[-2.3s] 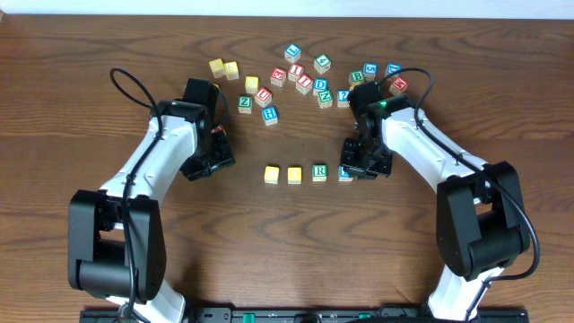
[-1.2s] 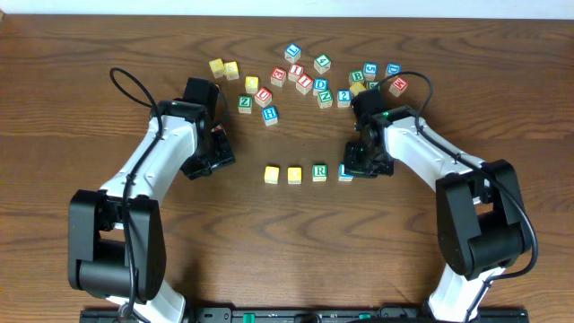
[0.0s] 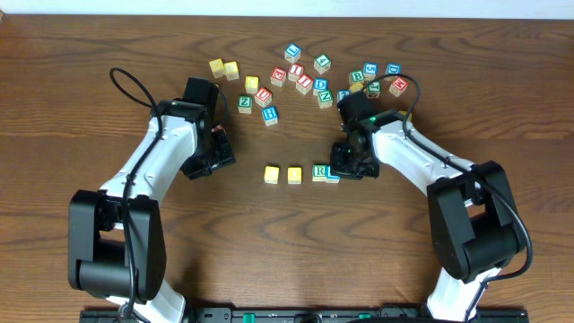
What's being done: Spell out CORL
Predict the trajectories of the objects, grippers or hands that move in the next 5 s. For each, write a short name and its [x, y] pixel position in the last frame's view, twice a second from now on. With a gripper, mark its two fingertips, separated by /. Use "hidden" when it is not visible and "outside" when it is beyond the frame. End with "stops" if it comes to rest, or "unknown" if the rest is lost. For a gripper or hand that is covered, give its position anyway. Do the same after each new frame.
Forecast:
yellow C block: [272, 175] [272, 175] [274, 175] [276, 175] [280, 175] [286, 174] stops
robot's left gripper: [204, 171]/[225, 162] [206, 170]/[225, 163] [234, 178]/[249, 173] [251, 181]/[264, 177] [260, 182]/[271, 179] [268, 181]/[278, 178] [270, 176]/[280, 173] [271, 177]/[281, 174] [270, 177]/[281, 174] [264, 181]/[274, 179] [235, 183]/[242, 181]
robot's right gripper: [341, 174]/[341, 174] [340, 173]/[340, 173] [340, 172]/[341, 172] [340, 172]/[341, 172] [339, 172]/[339, 172] [338, 172]/[338, 172] [338, 172]/[338, 172] [338, 171]/[338, 171] [339, 172]/[339, 172] [340, 174]/[340, 174] [355, 175]/[356, 175]

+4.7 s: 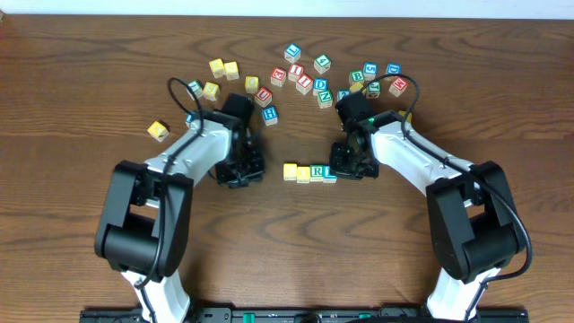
robot's left gripper: [249, 184]/[259, 181] [242, 185]/[249, 183] [286, 194]/[288, 194] [295, 196]/[297, 196] [301, 190]/[302, 190] [302, 190]/[303, 190] [303, 188]/[304, 188] [303, 187]/[305, 186] stops
robot's right gripper: [342, 173]/[342, 173] [364, 172]/[364, 172] [368, 171]/[369, 171] stops

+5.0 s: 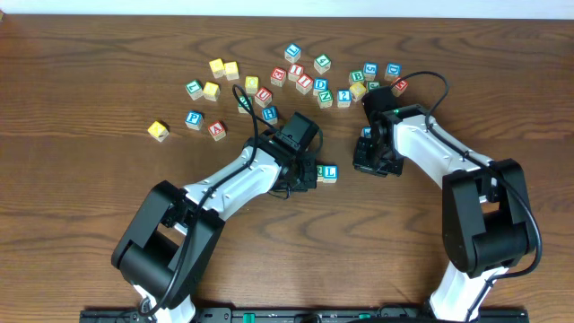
robot's left gripper: [304, 183]/[305, 183] [304, 182]/[305, 182] [304, 182]/[306, 182] [305, 182]/[306, 182] [302, 186]/[303, 186] [258, 159]/[260, 158] [246, 168]/[247, 168] [261, 167]/[263, 166] [265, 171]/[267, 170] [273, 173]/[274, 173] [277, 175]/[279, 175]
robot's right gripper: [366, 169]/[369, 170] [366, 169]/[369, 170] [366, 169]/[369, 170] [366, 169]/[369, 170] [366, 169]/[369, 170] [359, 170]/[361, 171] [346, 169]/[349, 170] [344, 171]/[347, 172] [341, 174]/[344, 175] [336, 172]/[338, 173] [335, 171]/[338, 172]

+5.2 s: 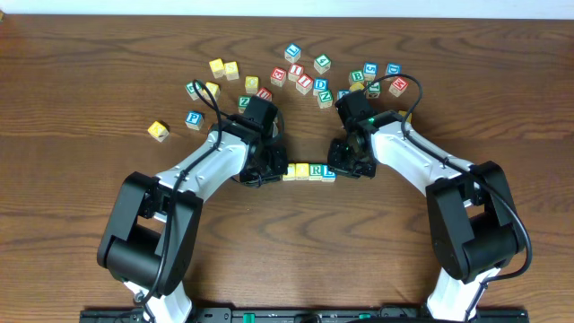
robot's left gripper: [280, 176]/[281, 176] [280, 175]/[282, 174] [270, 171]/[272, 170] [277, 168]/[279, 168] [281, 170]/[283, 170] [282, 169]/[283, 169] [281, 171]/[283, 171] [274, 171]/[276, 171] [249, 171]/[251, 171] stops
robot's right gripper: [337, 170]/[339, 171] [338, 171]/[339, 171] [337, 169]/[340, 170] [337, 168]/[339, 168] [339, 171]/[339, 171] [339, 173]/[339, 173] [339, 171]/[339, 171] [344, 176]/[346, 177] [335, 192]/[338, 193] [333, 187]/[337, 188] [334, 187]/[336, 187]

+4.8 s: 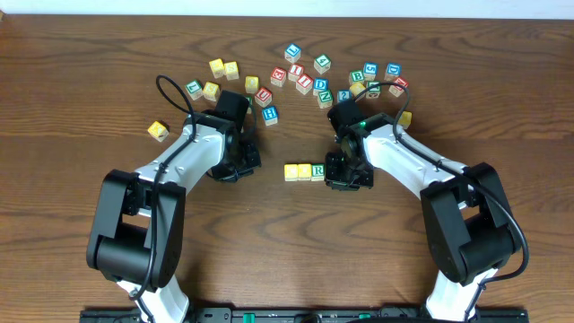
robot's left gripper: [246, 172]/[248, 171] [246, 172]/[248, 171] [249, 173]/[251, 172] [260, 174]/[262, 174] [270, 174]/[272, 174] [277, 173]/[278, 172] [277, 172]/[278, 172] [267, 173]/[269, 172] [231, 155]/[238, 152] [200, 158]/[242, 145] [200, 158]/[242, 145]
robot's right gripper: [334, 187]/[337, 187] [333, 187]/[335, 187] [346, 195]/[348, 196] [342, 172]/[343, 173] [337, 173]/[338, 174] [337, 173]/[338, 173] [336, 172]/[338, 172] [337, 174]/[341, 175] [367, 174]/[376, 178] [397, 159]/[434, 170] [392, 167]/[431, 171]

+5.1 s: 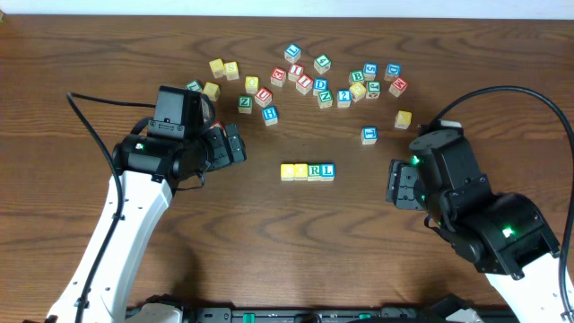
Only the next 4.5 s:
robot's right gripper: [392, 168]/[431, 171] [434, 188]/[478, 195] [424, 183]/[480, 197] [426, 181]/[482, 196] [426, 187]/[482, 201] [424, 181]/[477, 195] [423, 174]/[469, 183] [417, 177]/[463, 178] [414, 182]/[461, 183] [413, 183]/[462, 181]

